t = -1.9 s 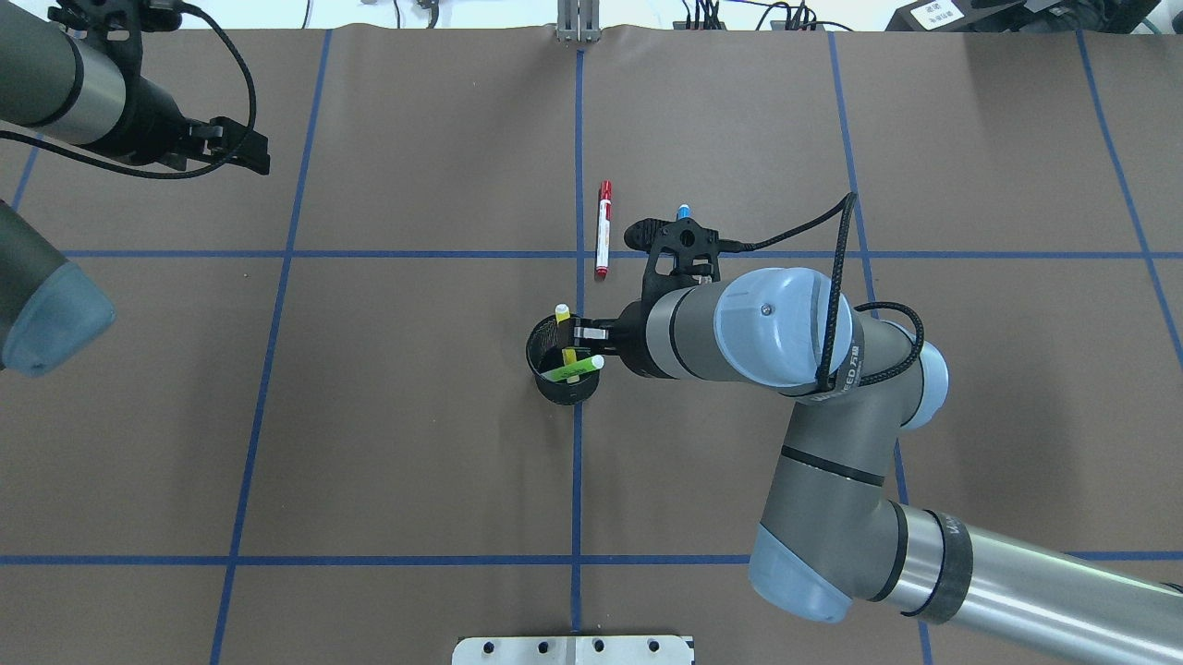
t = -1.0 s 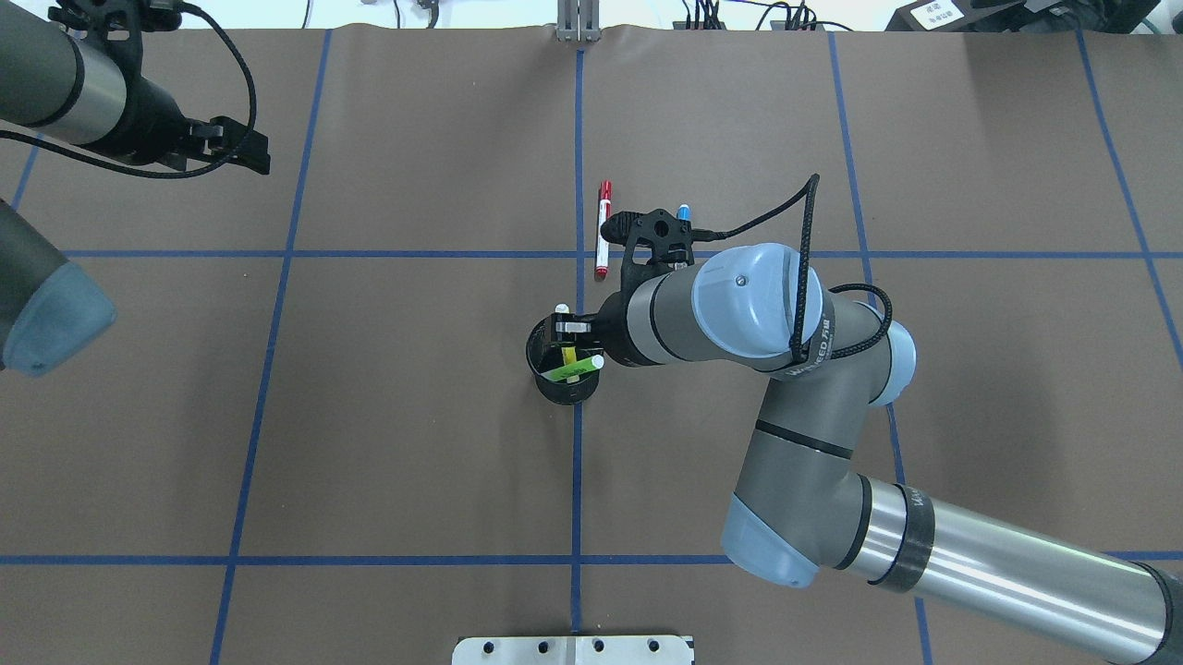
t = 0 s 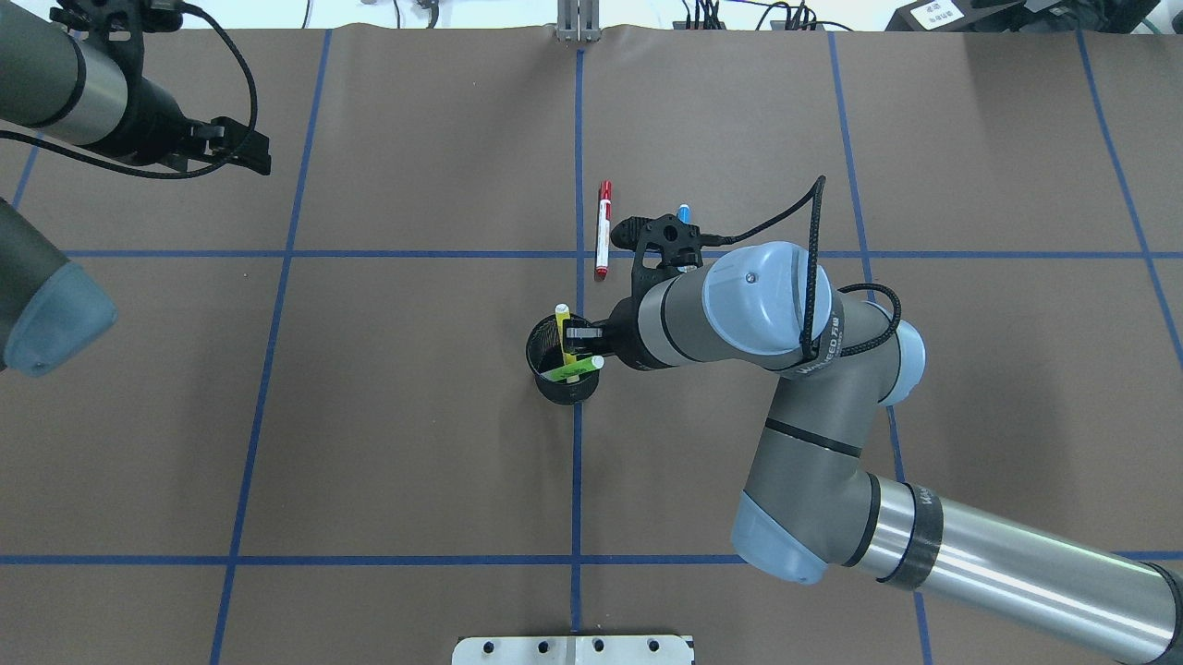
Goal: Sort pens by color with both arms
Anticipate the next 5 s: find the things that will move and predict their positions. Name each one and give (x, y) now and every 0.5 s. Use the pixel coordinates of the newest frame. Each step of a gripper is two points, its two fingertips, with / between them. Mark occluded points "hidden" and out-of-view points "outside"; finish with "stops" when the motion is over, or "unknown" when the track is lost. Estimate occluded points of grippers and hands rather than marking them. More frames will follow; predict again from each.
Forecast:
green highlighter pen: (573, 368) (569, 371) (567, 370) (568, 370) (572, 368) (575, 362) (582, 336) (583, 270) hidden (527, 157) (530, 172)
robot's right gripper: (571, 346)/(606, 348) (588, 355)/(588, 355) (570, 355)/(600, 356) (565, 359)/(611, 362) (578, 363)/(591, 364) (583, 355)/(597, 356) (596, 331)/(611, 333) (603, 272)/(618, 274) (566, 191)/(580, 197) (526, 165)/(539, 173) (530, 177)/(542, 184)

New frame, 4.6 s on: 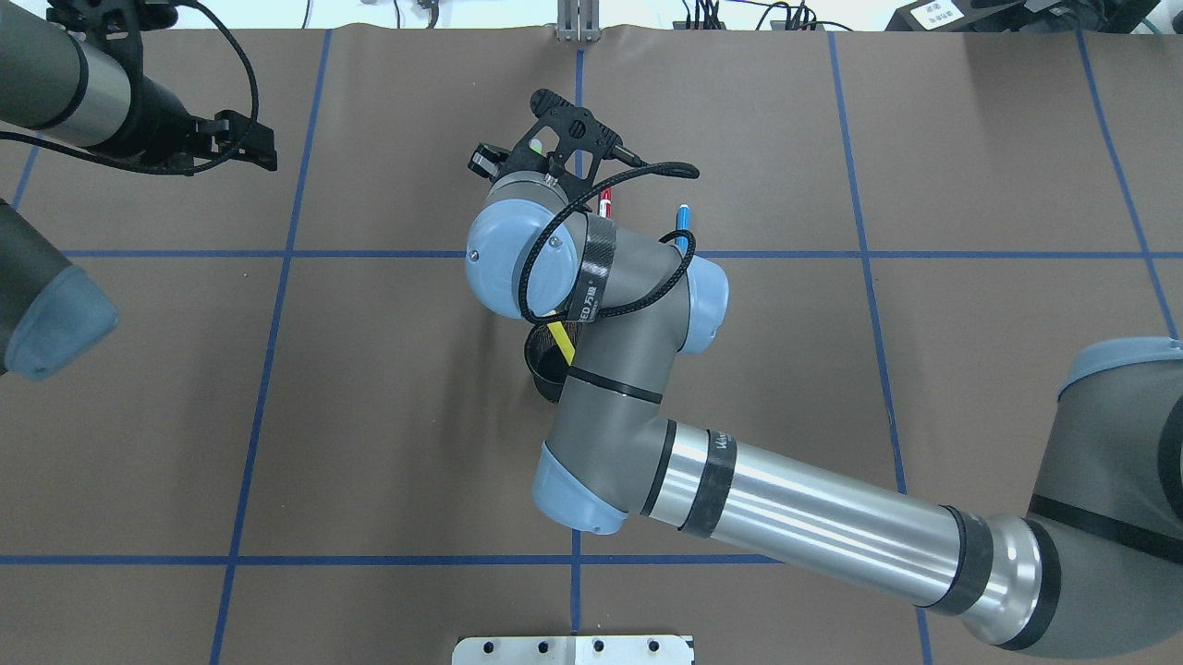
green highlighter pen: (527, 157) (532, 177) (536, 196) hidden hidden hidden (532, 229) hidden hidden (536, 233) (536, 233)
robot's left gripper: (195, 167)/(272, 163) (195, 166)/(273, 162) (196, 166)/(273, 162) (195, 167)/(273, 163) (196, 167)/(273, 163) (195, 166)/(272, 162) (195, 165)/(272, 161) (195, 165)/(272, 161) (196, 167)/(274, 162) (216, 175)/(292, 161) (313, 225)/(388, 199)
robot's right gripper: (528, 168)/(541, 176) (532, 182)/(545, 188) (534, 195)/(547, 200) (529, 197)/(542, 200) (525, 198)/(538, 201) (525, 203)/(538, 206) (524, 206)/(538, 208) (511, 205)/(538, 210) (473, 198)/(513, 204) (577, 177)/(629, 190) (677, 173)/(757, 190)

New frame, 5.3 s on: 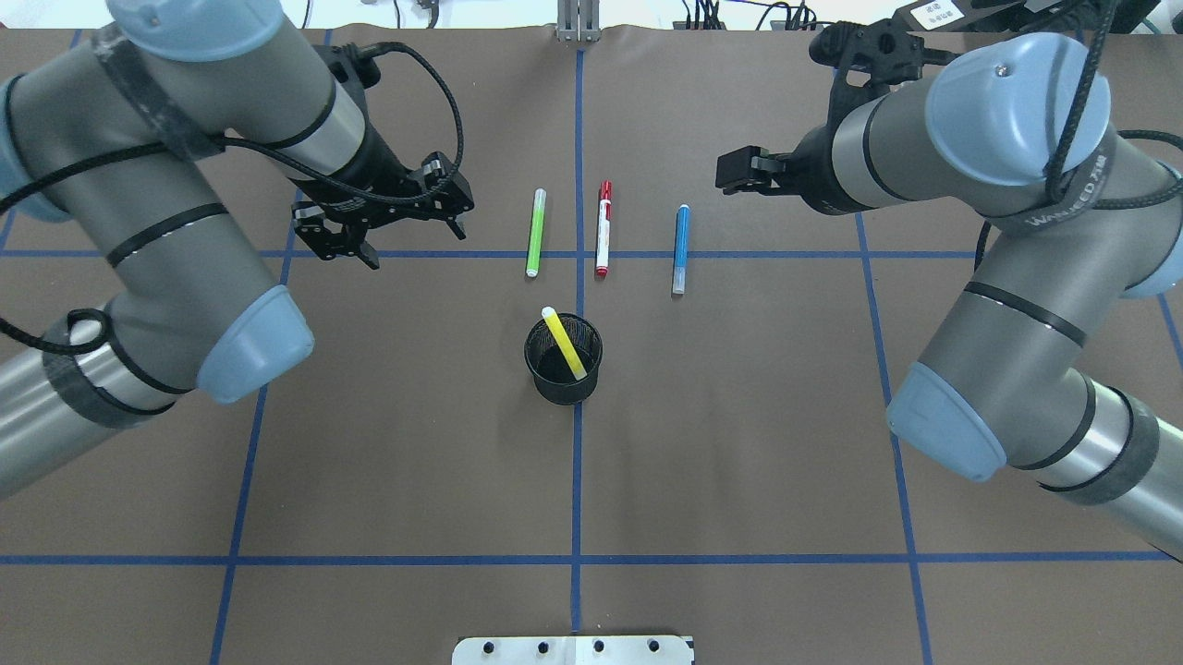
yellow highlighter pen: (564, 344) (564, 344) (564, 344) (564, 344) (564, 344) (564, 344) (564, 344) (564, 344) (564, 342) (571, 337) (552, 290)
robot's left gripper: (380, 259)/(459, 232) (471, 277)/(547, 253) (490, 293)/(558, 274) (502, 297)/(563, 280) (522, 317)/(573, 302) (531, 320)/(578, 306) (533, 319)/(577, 306) (535, 322)/(574, 311) (544, 324)/(567, 318) (555, 313)/(568, 309) (530, 264)/(545, 258)
robot's right gripper: (729, 186)/(808, 196) (765, 202)/(842, 206) (779, 212)/(854, 215) stops

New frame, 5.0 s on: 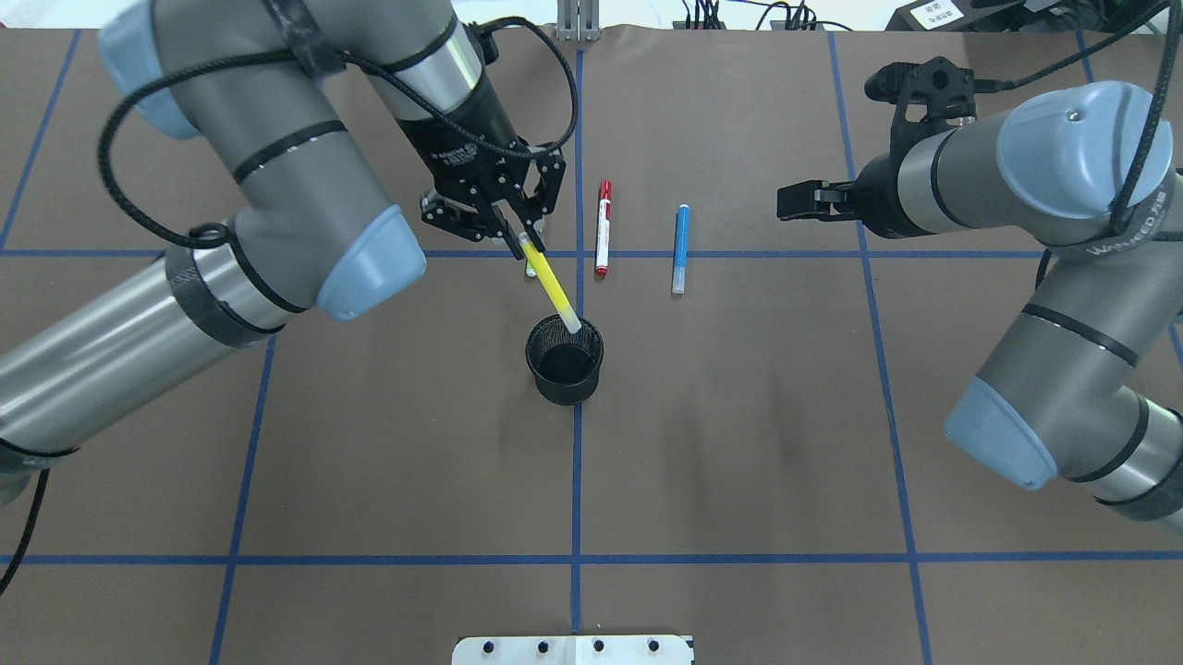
yellow highlighter pen: (551, 286) (490, 174) hidden hidden hidden (460, 156) (458, 161) (456, 167) (465, 178) (492, 199) (516, 217)
robot's left gripper: (526, 257)/(541, 251) (461, 150)/(477, 144) (437, 95)/(451, 89) (432, 100)/(446, 95) (435, 132)/(447, 127) (464, 162)/(476, 160) (480, 176)/(492, 175) (460, 165)/(472, 165) (442, 177)/(454, 177) (444, 183)/(464, 182) (426, 190)/(490, 188)
robot's right gripper: (785, 212)/(860, 215) (792, 210)/(868, 214) (808, 215)/(884, 219) (829, 224)/(905, 228) (840, 230)/(916, 234) stops

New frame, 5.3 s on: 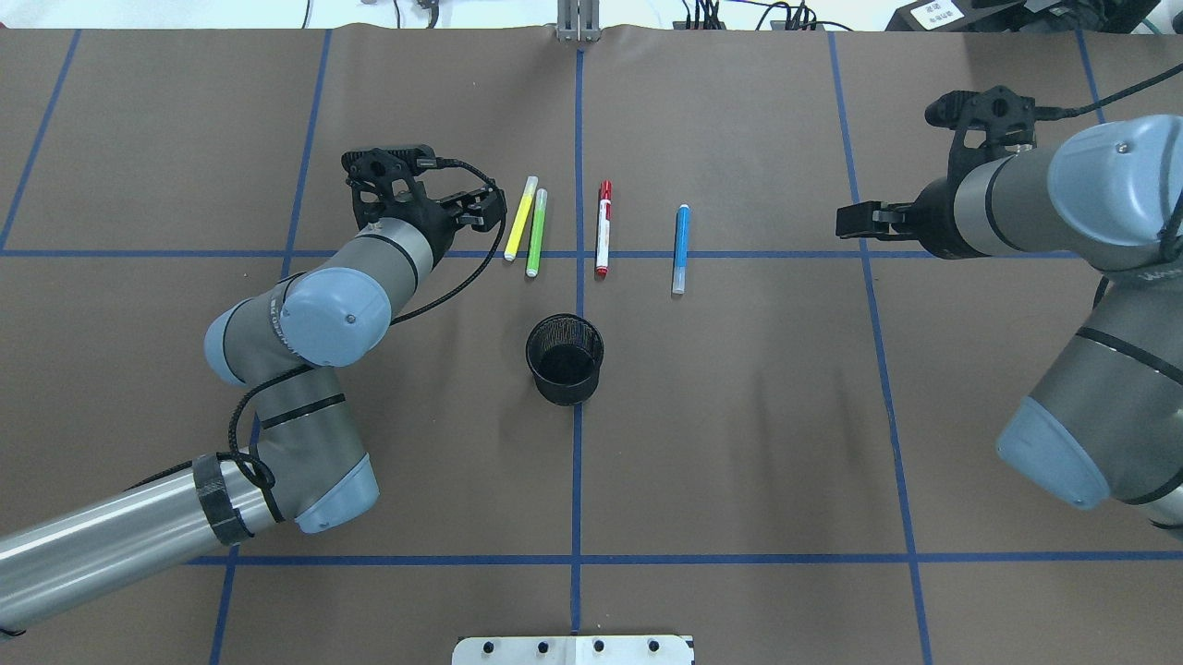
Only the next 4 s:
robot's left gripper: (425, 188)/(490, 187) (357, 173)/(422, 174) (181, 123)/(254, 130) (25, 165)/(104, 178) outside outside outside outside outside
robot's right gripper: (845, 229)/(921, 234) (866, 207)/(943, 210) (942, 170)/(1019, 163) (1043, 157)/(1115, 152) (1110, 175)/(1178, 171) (1128, 180)/outside (1136, 190)/outside (1146, 187)/outside (1155, 195)/outside

